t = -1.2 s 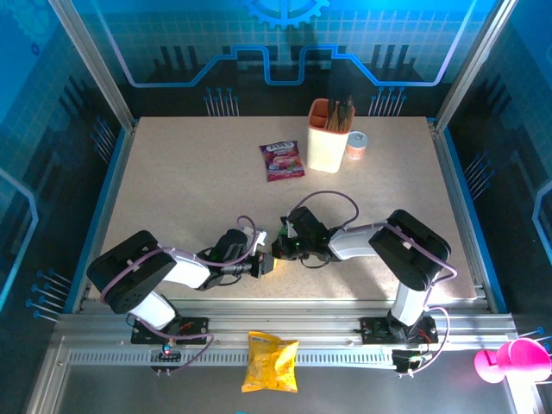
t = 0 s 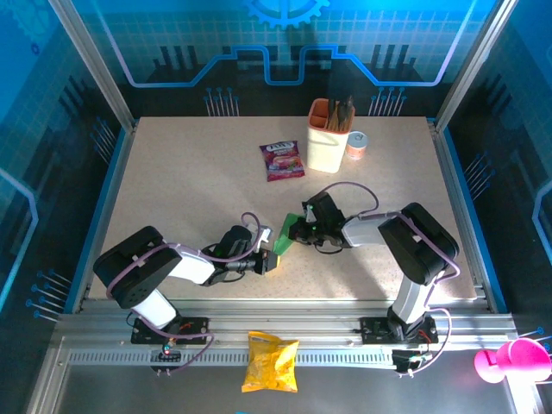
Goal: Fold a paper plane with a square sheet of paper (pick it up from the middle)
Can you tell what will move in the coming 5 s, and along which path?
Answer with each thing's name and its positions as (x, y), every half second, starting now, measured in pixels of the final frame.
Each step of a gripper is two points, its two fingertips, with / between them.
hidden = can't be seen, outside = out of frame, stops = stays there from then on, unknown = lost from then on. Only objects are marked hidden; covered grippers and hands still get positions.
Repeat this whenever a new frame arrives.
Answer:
green paper plane: (286, 235) (287, 235) (288, 234) (289, 233) (288, 234) (287, 236) (285, 237) (288, 244) (289, 241) (277, 242) (266, 242)
robot's left gripper: (278, 260)/(278, 260) (279, 259)/(279, 259) (279, 259)/(280, 259) (280, 259)/(280, 259) (275, 235)/(285, 238) (270, 220)/(278, 219) (279, 225)/(286, 224) (292, 232)/(295, 231) (291, 227)/(291, 227) (266, 216)/(267, 216) (261, 224)/(267, 226)
robot's right gripper: (290, 235)/(291, 236) (297, 227)/(297, 227) (313, 215)/(313, 215) (333, 205)/(333, 206) (314, 235)/(315, 235) (312, 238)/(312, 239) (309, 238)/(309, 239) (300, 238)/(301, 238) (302, 237)/(303, 237) (321, 222)/(321, 222) (324, 240)/(325, 240)

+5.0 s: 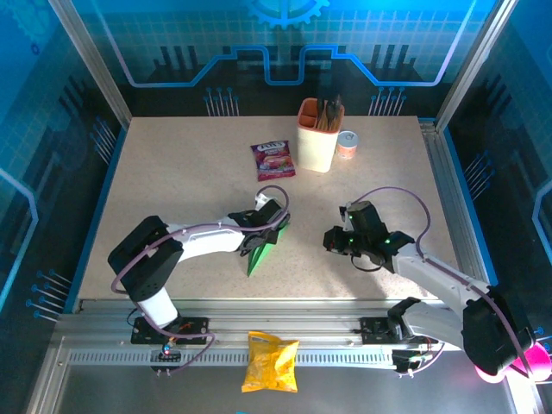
green paper plane: (266, 242) (265, 246) (259, 246) (257, 246) (256, 245) (253, 247) (254, 245) (254, 244) (270, 244) (267, 242) (268, 240)
robot's left gripper: (260, 225)/(268, 226) (261, 230)/(273, 233) (258, 218)/(275, 221) (250, 237)/(265, 240) (250, 237)/(262, 239) (246, 242)/(260, 244) (240, 244)/(257, 246) (243, 241)/(260, 242) (259, 239)/(276, 239) (260, 231)/(278, 231) (251, 207)/(281, 210)
robot's right gripper: (324, 240)/(325, 240) (323, 242)/(324, 242) (323, 242)/(323, 242) (317, 246)/(318, 246) (317, 247)/(317, 247) (315, 246)/(316, 246) (315, 246)/(316, 246) (315, 244)/(315, 244) (316, 242)/(317, 242) (315, 240)/(315, 240) (313, 232)/(331, 234)

